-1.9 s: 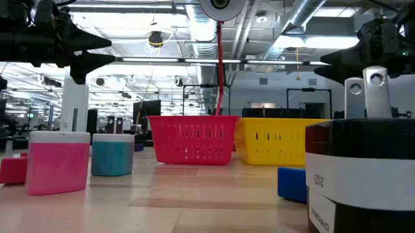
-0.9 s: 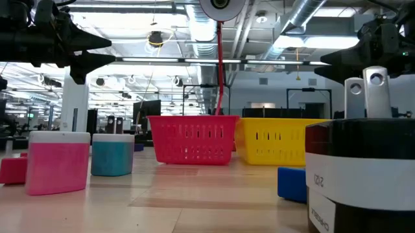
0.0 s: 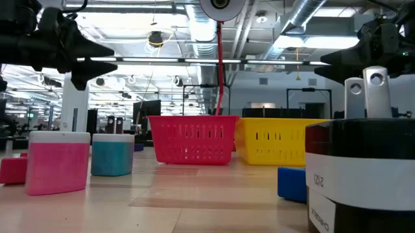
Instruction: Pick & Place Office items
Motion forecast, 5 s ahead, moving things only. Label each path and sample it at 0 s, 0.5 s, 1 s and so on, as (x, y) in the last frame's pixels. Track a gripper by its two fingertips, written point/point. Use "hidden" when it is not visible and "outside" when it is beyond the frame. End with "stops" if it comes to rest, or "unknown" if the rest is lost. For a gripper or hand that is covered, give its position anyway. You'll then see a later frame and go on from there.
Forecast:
robot's left gripper: (118, 68)/(115, 55) (121, 83)/(118, 73) (124, 64)/(119, 53) (117, 47)/(107, 35) (112, 52)/(101, 41) (111, 51)/(100, 41) (108, 34)/(96, 21) (111, 43)/(99, 32) (113, 56)/(102, 47) (114, 60)/(103, 51) (114, 59)/(103, 50)

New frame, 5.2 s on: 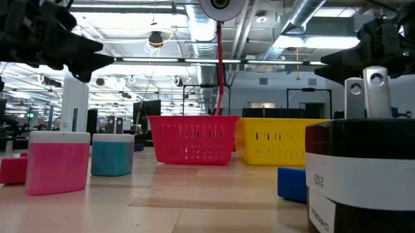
robot's left gripper: (114, 60)/(103, 49) (113, 61)/(103, 48) (113, 61)/(103, 48) (114, 61)/(103, 49) (114, 61)/(103, 49) (114, 56)/(104, 43) (115, 43)/(104, 28) stops
robot's right gripper: (320, 62)/(315, 72) (320, 50)/(314, 63) (322, 57)/(315, 74) (312, 51)/(314, 67) (318, 102)/(331, 104) (355, 126)/(365, 120) (356, 136)/(376, 135) (357, 147)/(377, 144) (362, 160)/(385, 156) (364, 164)/(389, 161) (366, 162)/(378, 161)

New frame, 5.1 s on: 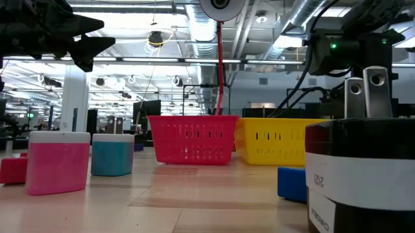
black rectangular device with grey label: hidden hidden hidden hidden (241, 57) (218, 52) (188, 48) (185, 54) stops
robot's left gripper: (115, 41)/(104, 26) (115, 41)/(104, 26) (115, 41)/(104, 26) (115, 41)/(104, 26) (117, 33)/(107, 18) (135, 49)/(130, 38) (176, 64)/(175, 57) (180, 63)/(182, 57) (184, 57)/(187, 49) (185, 56)/(190, 50) (187, 58)/(193, 52)
robot's right gripper: (364, 162)/(376, 161) (363, 161)/(373, 160) (347, 151)/(355, 150) (317, 128)/(324, 129) (266, 87)/(273, 90) (205, 34)/(213, 40) (181, 44)/(190, 50) (180, 48)/(188, 55) (180, 46)/(188, 53) (181, 44)/(189, 52) (179, 43)/(188, 51)

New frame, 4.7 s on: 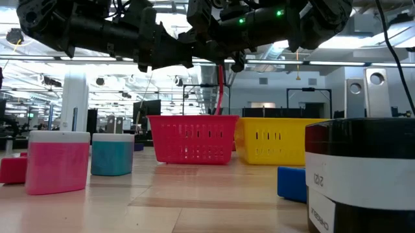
black rectangular device with grey label: (185, 52) (184, 57) (183, 62) (182, 68) (185, 71) (189, 70) (190, 65) (192, 54) (194, 50) (207, 59) (229, 75)
robot's left gripper: (188, 59)/(193, 53) (188, 58)/(192, 52) (188, 58)/(191, 54) (189, 57)/(190, 55) (189, 62)/(190, 61) (201, 61)/(201, 59) (204, 52)/(203, 50) (204, 46)/(203, 44) (205, 39)/(204, 36) (206, 37)/(205, 33) (188, 55)/(182, 48)
robot's right gripper: (180, 44)/(188, 52) (179, 43)/(187, 50) (179, 42)/(189, 52) (173, 38)/(187, 51) (205, 22)/(219, 33) (239, 54)/(248, 63) (205, 70)/(215, 79) (195, 66)/(203, 75) (189, 49)/(195, 57) (190, 49)/(191, 51) (221, 70)/(222, 72)

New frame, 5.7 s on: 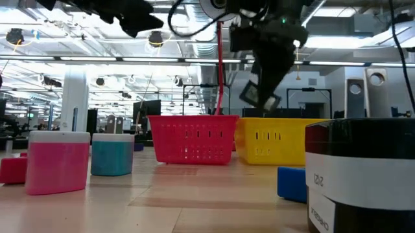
black rectangular device with grey label: (260, 97) (264, 114) (268, 132) (271, 146) (271, 146) (271, 146) (272, 151) stops
robot's left gripper: (163, 24)/(153, 11) (165, 30)/(156, 18) (165, 31)/(156, 20) (165, 31)/(156, 20) (165, 31)/(156, 20) (165, 31)/(156, 20) (165, 31)/(156, 20) (165, 31)/(156, 20) (165, 31)/(156, 20) (166, 29)/(158, 17) (168, 26)/(159, 14)
robot's right gripper: (261, 106)/(261, 107) (266, 139)/(265, 139) (270, 147)/(268, 146) (270, 148)/(268, 147) (270, 148)/(268, 147) (271, 148)/(269, 147) (271, 148)/(267, 146) (269, 133)/(264, 132) (345, 79)/(344, 84) outside outside

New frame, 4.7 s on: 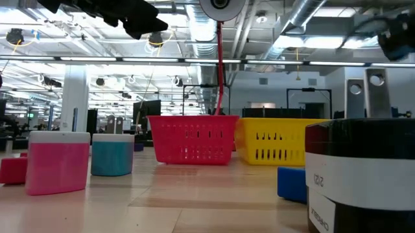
robot's left gripper: (168, 26)/(159, 14) (168, 25)/(159, 13) (169, 22)/(160, 9) (170, 20)/(162, 6) stops

